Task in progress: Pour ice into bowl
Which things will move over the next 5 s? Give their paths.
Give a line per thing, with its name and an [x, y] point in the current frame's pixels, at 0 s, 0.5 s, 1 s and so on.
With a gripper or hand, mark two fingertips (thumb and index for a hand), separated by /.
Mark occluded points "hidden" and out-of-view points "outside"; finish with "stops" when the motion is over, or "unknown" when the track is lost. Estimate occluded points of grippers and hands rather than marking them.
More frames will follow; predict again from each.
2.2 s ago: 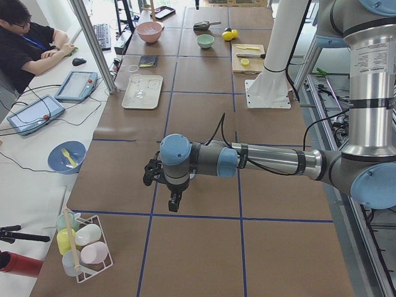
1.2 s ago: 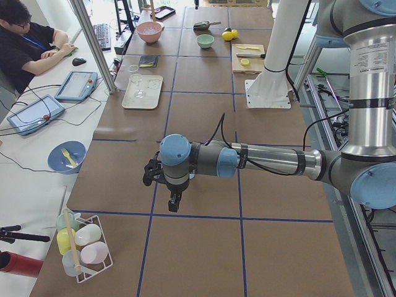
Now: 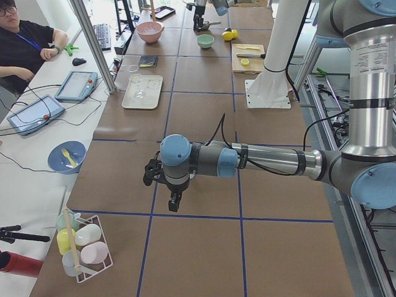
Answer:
green bowl: [205, 41] [204, 42] [202, 42] [201, 43] [196, 59] [191, 77] [191, 92] [193, 97] [194, 100] stops
hand on the left: [33, 75]/[31, 80] [29, 81]/[26, 88] [24, 88]/[22, 95] [20, 94]/[17, 102] stops
hand on the right: [41, 53]/[43, 59] [42, 54]/[44, 59] [43, 54]/[45, 60] [44, 55]/[46, 61] [44, 55]/[46, 61] [44, 55]/[46, 61] [44, 55]/[46, 61] [44, 55]/[46, 61] [42, 53]/[45, 58] [36, 45]/[38, 50] [18, 20]/[17, 18]
robot's left gripper: [176, 207]/[182, 185] [177, 208]/[183, 186] [178, 208]/[184, 186] [178, 208]/[184, 186] [178, 208]/[184, 186] [178, 208]/[184, 186] [177, 207]/[183, 186] [176, 208]/[183, 186] [174, 206]/[181, 184] [164, 198]/[174, 178] [150, 181]/[166, 165]
robot's right gripper: [198, 31]/[195, 27] [204, 37]/[201, 35] [204, 38]/[203, 38] [197, 41]/[196, 41] [190, 57]/[190, 57] [190, 77]/[190, 76] [192, 92]/[192, 92] [192, 93]/[192, 91] [181, 78]/[181, 70] [173, 44]/[170, 37] [174, 14]/[169, 8]

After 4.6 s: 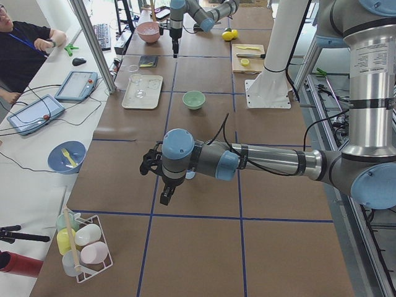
hand on the right: [35, 44]/[37, 50] [16, 17]/[14, 15] [15, 14]/[12, 11] [15, 14]/[12, 12] [15, 14]/[12, 11] [16, 14]/[13, 11] [17, 14]/[14, 12] [17, 15]/[14, 12] [17, 15]/[15, 12] [18, 14]/[16, 11] [22, 12]/[20, 9]
robot's left gripper: [163, 198]/[174, 178] [149, 178]/[165, 163] [147, 157]/[163, 143] [157, 156]/[169, 141] [177, 161]/[183, 145] [188, 165]/[192, 149] [193, 173]/[195, 157] [194, 173]/[196, 157] [193, 176]/[195, 161] [188, 180]/[190, 165] [184, 181]/[185, 166]
robot's right gripper: [172, 41]/[169, 34] [175, 12]/[171, 6] [186, 3]/outside [189, 3]/outside stops

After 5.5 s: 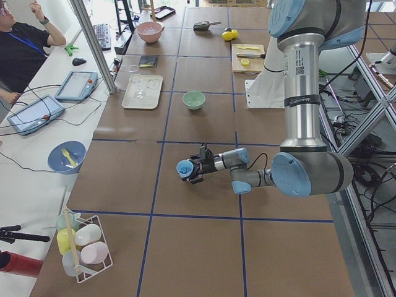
light blue cup: [185, 169] [184, 164] [184, 159] [182, 140] [180, 118] [181, 110] [184, 102] [186, 96] stops
hand on the right: [32, 11]/[30, 5] [33, 8]/[31, 3] [33, 5]/[31, 0] [33, 4]/[30, 0] [32, 3]/[29, 0] [31, 4]/[28, 0] [29, 5]/[26, 0] [28, 6]/[25, 1] [26, 6]/[23, 1] [25, 6]/[21, 2] [22, 7]/[19, 3]
robot's left gripper: [182, 179]/[182, 164] [180, 179]/[181, 166] [180, 170]/[182, 160] [175, 140]/[180, 133] [171, 118]/[177, 114] [169, 109]/[175, 108] [176, 100]/[181, 103] [180, 96]/[185, 101] [180, 94]/[184, 101] [180, 91]/[183, 100] [180, 93]/[183, 103]

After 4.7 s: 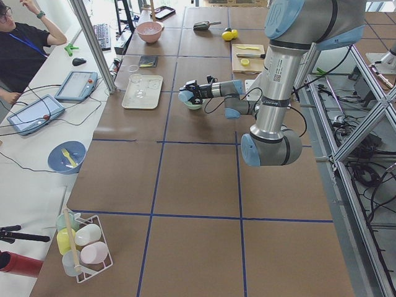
light blue cup: [186, 96] [186, 98] [186, 98] [187, 97] [187, 92] [187, 84] [189, 77] [195, 69] [191, 76] [187, 102] [181, 135]
hand on the right: [24, 6]/[20, 2] [21, 7]/[18, 3] [20, 13]/[17, 10] [20, 20]/[16, 17] stops
robot's left gripper: [180, 91]/[183, 100] [180, 94]/[183, 104] [181, 93]/[184, 103] [181, 92]/[184, 103] [181, 91]/[184, 102] [181, 81]/[183, 91] [182, 77]/[187, 81] [187, 73]/[193, 67] [186, 78]/[191, 69] [177, 108]/[181, 99] [173, 144]/[176, 133]

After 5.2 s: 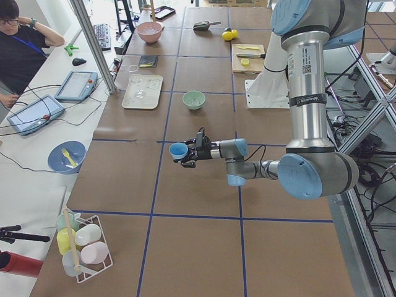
light blue cup: [178, 151] [179, 159] [181, 166] [184, 165] [186, 165] [187, 166] stops
hand on the right: [19, 22]/[14, 19] [19, 22]/[14, 19] [19, 22]/[14, 18] [18, 21]/[14, 18] [17, 21]/[13, 16] [14, 19]/[9, 12] stops
robot's left gripper: [174, 160]/[175, 148] [173, 173]/[174, 161] [176, 175]/[177, 163] [180, 174]/[181, 163] [181, 175]/[183, 162] [182, 175]/[184, 160] [181, 167]/[184, 152] [167, 164]/[175, 150] [144, 174]/[158, 164] [133, 196]/[145, 181] [162, 207]/[167, 185]
robot's right gripper: [193, 2]/outside [193, 2]/outside [193, 2]/outside [193, 2]/outside [193, 2]/outside [193, 2]/outside [193, 2]/outside [192, 2]/outside [190, 1]/outside [187, 1]/outside [183, 6]/[179, 1]

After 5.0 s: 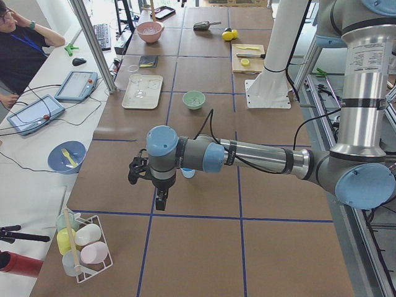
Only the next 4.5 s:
green bowl: [194, 100] [194, 100] [194, 100] [194, 100] [194, 100] [194, 100] [193, 101] [192, 97] [190, 85] [184, 59]
robot's left gripper: [161, 207]/[166, 185] [169, 209]/[173, 187] [168, 209]/[173, 186] [168, 207]/[172, 185] [168, 207]/[172, 185] [168, 207]/[172, 185] [168, 207]/[172, 185] [168, 207]/[173, 185] [168, 207]/[173, 185] [169, 210]/[177, 188]
robot's right gripper: [183, 6]/[180, 1] [179, 15]/[174, 11] [180, 33]/[176, 30] [186, 58]/[183, 52] [189, 84]/[187, 76] [191, 95]/[191, 87] [192, 95]/[192, 91] [192, 93]/[192, 92] [188, 78]/[188, 77] [180, 50]/[180, 50]

